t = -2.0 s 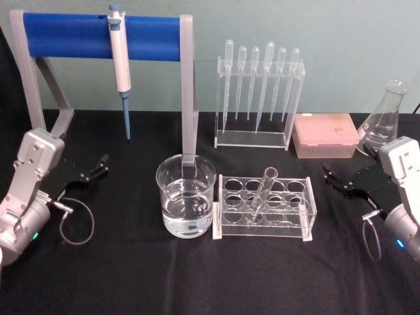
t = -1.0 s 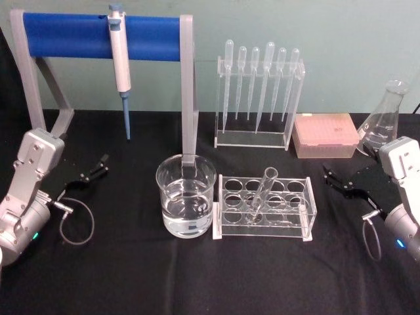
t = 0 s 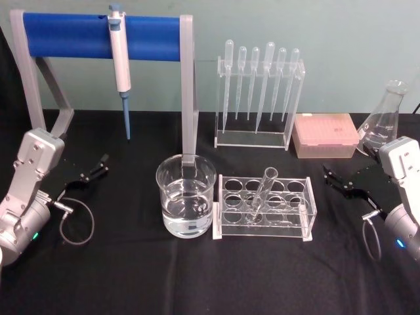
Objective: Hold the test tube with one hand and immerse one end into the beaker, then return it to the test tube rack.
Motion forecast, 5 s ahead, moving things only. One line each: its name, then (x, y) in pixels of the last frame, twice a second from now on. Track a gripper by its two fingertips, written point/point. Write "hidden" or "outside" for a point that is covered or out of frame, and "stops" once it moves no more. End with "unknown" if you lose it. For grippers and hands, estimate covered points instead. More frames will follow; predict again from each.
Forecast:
robot's right gripper: (327, 169)/(364, 149) (327, 169)/(364, 149) (330, 164)/(368, 145) (336, 157)/(373, 135) (322, 193)/(348, 158) (292, 212)/(312, 174) (270, 219)/(288, 179) (254, 209)/(273, 169) (252, 208)/(270, 171) (255, 199)/(266, 178) (260, 193)/(265, 183)

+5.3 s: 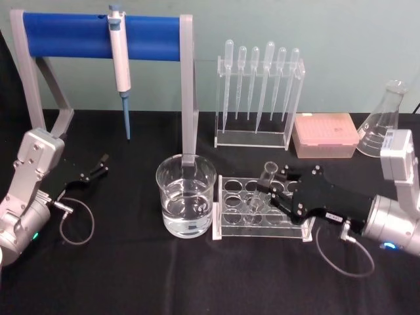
glass test tube: (261, 192) (262, 166) (257, 141) (228, 129) (209, 124) (207, 119) stops
robot's right gripper: (260, 187)/(265, 177) (260, 158)/(265, 147) (258, 122)/(263, 112) (220, 112)/(226, 102) (201, 106)/(206, 96) (203, 101)/(208, 92) stops

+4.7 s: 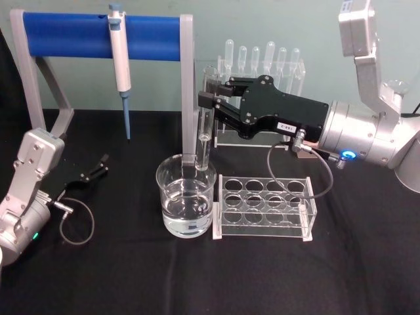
glass test tube: (207, 119) (207, 119) (207, 119) (207, 119) (207, 119) (205, 123) (198, 141) (193, 161) (192, 174) (192, 179) (194, 180)
robot's right gripper: (203, 101)/(208, 92) (203, 101)/(208, 92) (203, 101)/(208, 92) (203, 101)/(208, 92) (203, 101)/(208, 92) (199, 105)/(205, 95) (192, 124)/(197, 113) (187, 147)/(192, 138) (186, 165)/(192, 156) (188, 169)/(194, 159) (189, 171)/(194, 162)

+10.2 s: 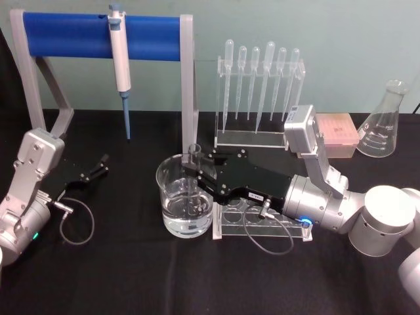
glass test tube: (194, 180) (194, 180) (203, 158) (212, 135) (226, 127) (248, 141) (269, 155) (271, 163) (268, 171) (268, 176) (265, 185)
robot's right gripper: (189, 170)/(194, 161) (189, 170)/(194, 161) (192, 161)/(197, 151) (199, 130)/(205, 120) (235, 100)/(240, 89) (266, 122)/(271, 111) (274, 144)/(279, 133) (270, 154)/(275, 143) (267, 161)/(272, 150) (268, 166)/(273, 155) (265, 177)/(270, 167)

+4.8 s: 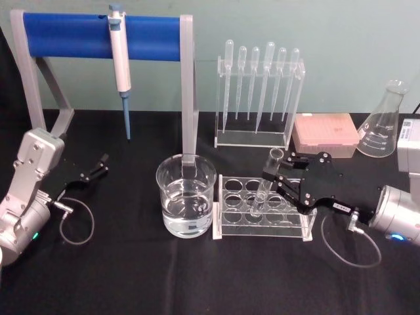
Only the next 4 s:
glass test tube: (266, 183) (264, 188) (263, 191) (263, 194) stops
robot's right gripper: (266, 175)/(271, 164) (263, 182)/(268, 172) (262, 186)/(267, 176) (260, 188)/(267, 173) (255, 192)/(272, 157) (280, 146)/(306, 112) (319, 131)/(359, 116) (319, 143)/(361, 130) (320, 141)/(363, 129)

